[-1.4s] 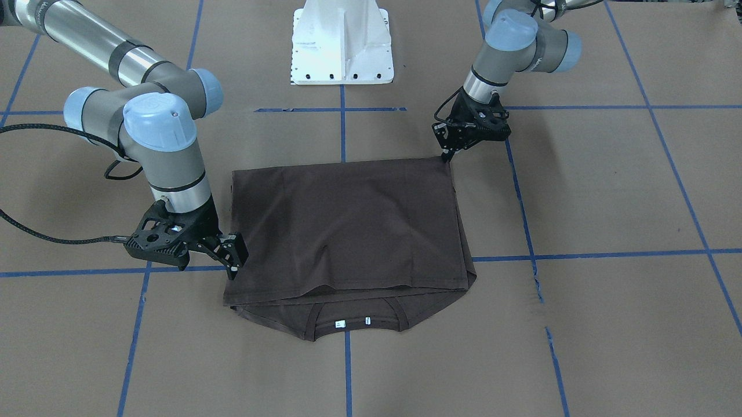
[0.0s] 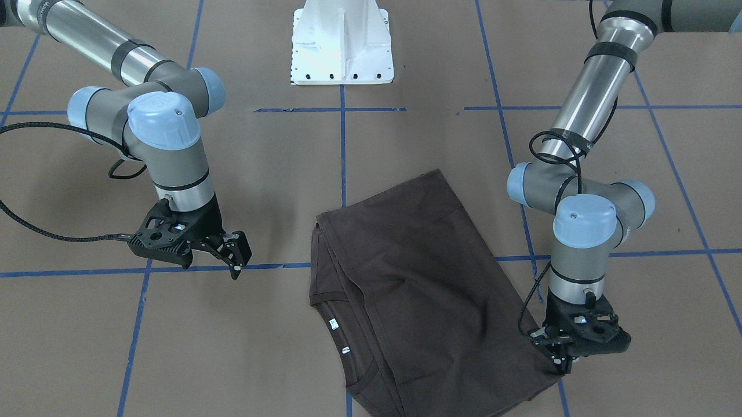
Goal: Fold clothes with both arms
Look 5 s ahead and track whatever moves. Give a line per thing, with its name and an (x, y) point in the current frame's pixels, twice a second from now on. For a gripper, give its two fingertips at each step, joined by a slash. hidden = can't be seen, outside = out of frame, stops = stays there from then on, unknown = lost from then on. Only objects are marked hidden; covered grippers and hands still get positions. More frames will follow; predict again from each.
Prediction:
dark brown T-shirt: (422, 302) (422, 302) (422, 302) (422, 302) (422, 302) (422, 302) (422, 302) (423, 300) (424, 298) (387, 272) (334, 236)
robot's left gripper: (563, 367)/(560, 367) (589, 355)/(552, 351) (588, 339)/(538, 330) (579, 334)/(530, 325) (580, 332)/(531, 324) (580, 332)/(532, 323) (580, 332)/(532, 323) (580, 332)/(532, 323) (580, 332)/(532, 323) (574, 330)/(526, 321) (556, 323)/(509, 314)
robot's right gripper: (235, 275)/(191, 266) (278, 266)/(236, 256) (324, 270)/(290, 262) (332, 275)/(303, 267) (331, 275)/(305, 268) (329, 275)/(306, 269) (320, 274)/(313, 272) (316, 273)/(316, 273) (322, 266)/(321, 266) (295, 217)/(294, 217) (263, 163)/(262, 163)

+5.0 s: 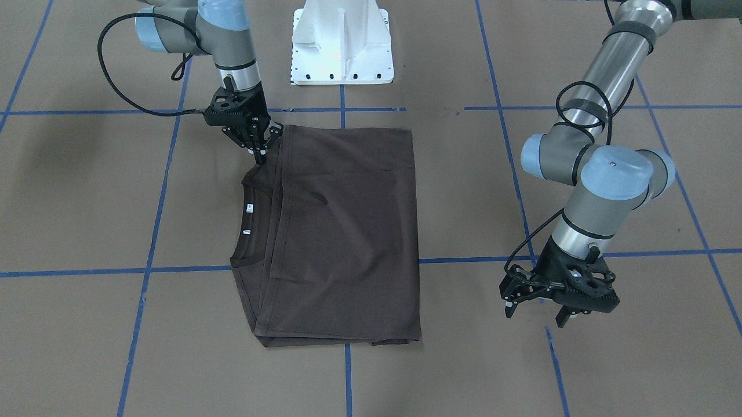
robot's left gripper: (556, 322)/(509, 314) (548, 317)/(501, 308) (525, 269)/(482, 258) (471, 178)/(437, 169) (423, 136)/(406, 135) (415, 131)/(399, 131) (412, 134)/(396, 134) (410, 134)/(396, 134) (408, 133)/(393, 133) stops
robot's right gripper: (262, 163)/(262, 163) (272, 151)/(253, 150) (274, 117)/(237, 120) (277, 92)/(239, 99) stops

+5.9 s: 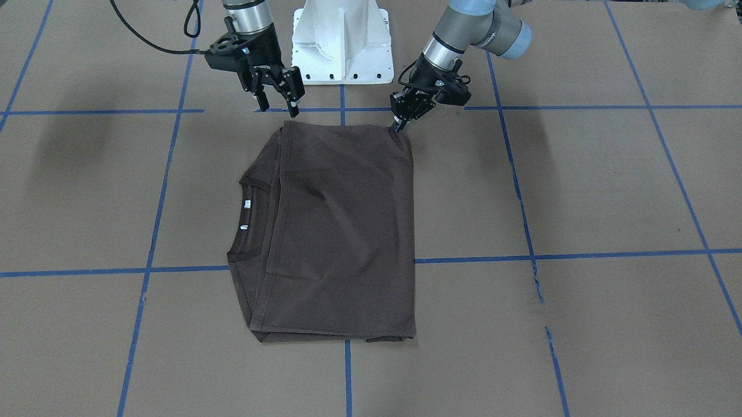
dark brown T-shirt: (330, 232) (330, 232) (330, 232) (330, 232) (329, 231) (329, 231) (329, 226) (331, 207) (334, 171) (337, 151) (338, 177)
robot's left gripper: (395, 133)/(395, 132) (391, 129)/(390, 129) (391, 129)/(390, 129) (391, 129)/(390, 129) (391, 129)/(390, 129) (392, 129)/(391, 129) (392, 129)/(391, 129) (388, 110)/(387, 110) (395, 45)/(394, 45) (395, 58)/(394, 58) (404, 119)/(403, 119)
robot's right gripper: (294, 116)/(266, 111) (298, 129)/(273, 121) (294, 134)/(270, 126) (292, 137)/(269, 129) (292, 138)/(269, 130) (290, 138)/(274, 132) (285, 136)/(283, 135) (289, 123)/(288, 123) (273, 68)/(271, 67) (274, 79)/(273, 79) (285, 131)/(283, 131)

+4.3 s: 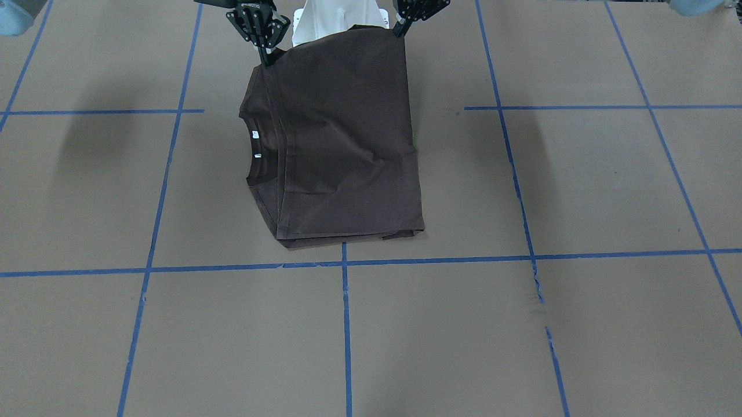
dark brown T-shirt: (336, 140) (338, 166) (338, 187) (337, 191) stops
robot's left gripper: (398, 39)/(397, 39) (400, 97)/(399, 97) (408, 146)/(407, 146) (414, 192)/(413, 192) (418, 210)/(416, 210) (422, 214)/(414, 215) (441, 207)/(406, 205) (446, 205)/(406, 201) (446, 204)/(406, 201) (446, 204)/(406, 200) (431, 197)/(393, 193)
robot's right gripper: (270, 65)/(268, 64) (282, 111)/(280, 110) (287, 155)/(286, 155) (295, 187)/(294, 186) (297, 207)/(295, 207) (294, 212)/(289, 209) (317, 208)/(283, 198) (333, 191)/(294, 184) (324, 209)/(284, 203) (297, 272)/(255, 259) (288, 280)/(241, 268)

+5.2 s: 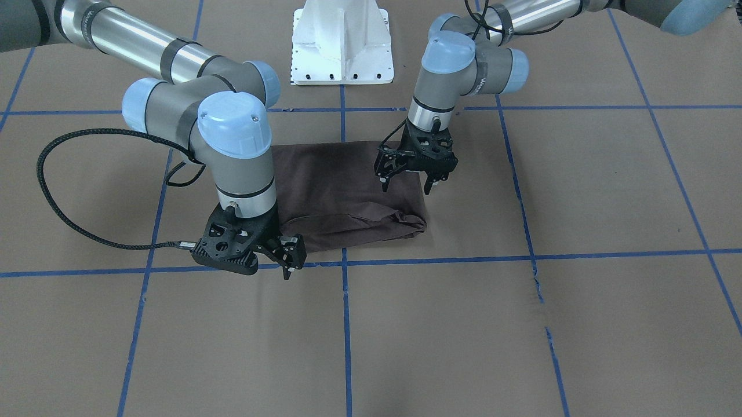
robot's left gripper: (425, 194)/(387, 191) (422, 205)/(384, 205) (456, 236)/(417, 241) (488, 260)/(445, 262) (452, 234)/(411, 233) (446, 225)/(407, 224) (480, 236)/(440, 236) (500, 241)/(459, 239) (497, 210)/(453, 204) (562, 153)/(513, 145) (720, 132)/(661, 121)
robot's right gripper: (287, 275)/(239, 265) (283, 270)/(236, 259) (283, 269)/(236, 259) (283, 269)/(236, 258) (283, 268)/(236, 258) (281, 269)/(235, 259) (280, 269)/(233, 259) (272, 265)/(225, 256) (235, 246)/(186, 244) (104, 204)/(48, 209) outside

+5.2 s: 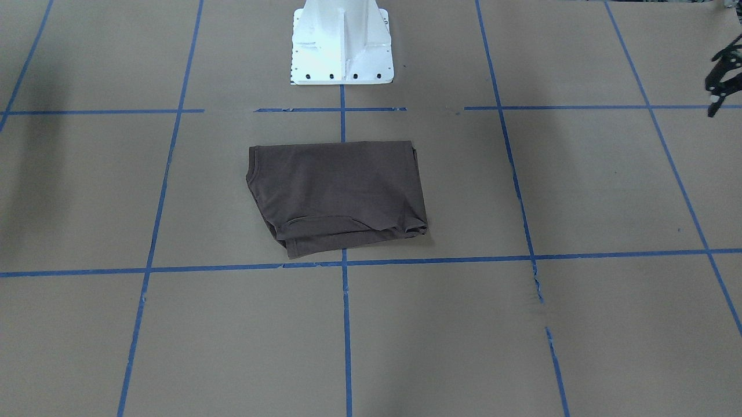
robot's left gripper: outside/(708, 116) outside outside outside outside stops

